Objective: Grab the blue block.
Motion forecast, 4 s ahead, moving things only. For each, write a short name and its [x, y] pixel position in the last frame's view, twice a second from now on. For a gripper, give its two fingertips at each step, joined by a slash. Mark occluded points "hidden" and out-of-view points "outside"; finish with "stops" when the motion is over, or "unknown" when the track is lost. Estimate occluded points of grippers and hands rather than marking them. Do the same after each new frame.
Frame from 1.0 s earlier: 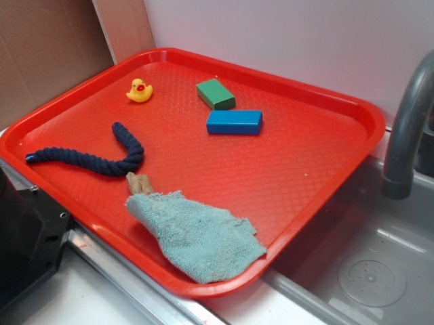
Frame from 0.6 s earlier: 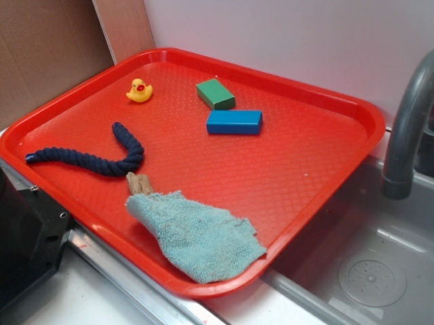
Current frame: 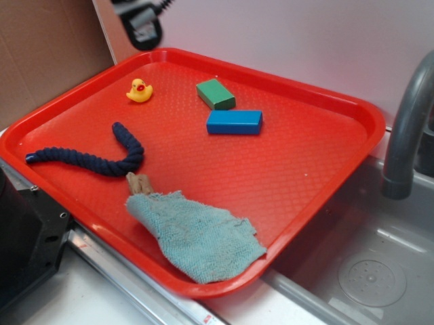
blue block: [235, 122] [235, 122] [258, 111] [261, 118] [261, 118] [261, 118] [260, 118] [240, 104] [157, 25]
robot's right gripper: [138, 20]/[155, 44] [217, 69]/[221, 98] [241, 105]/[242, 136] [237, 126]/[235, 153] [215, 90]/[234, 115] [218, 88]/[261, 98] [240, 116]/[284, 127] [236, 118]/[266, 129] [152, 30]/[172, 40]

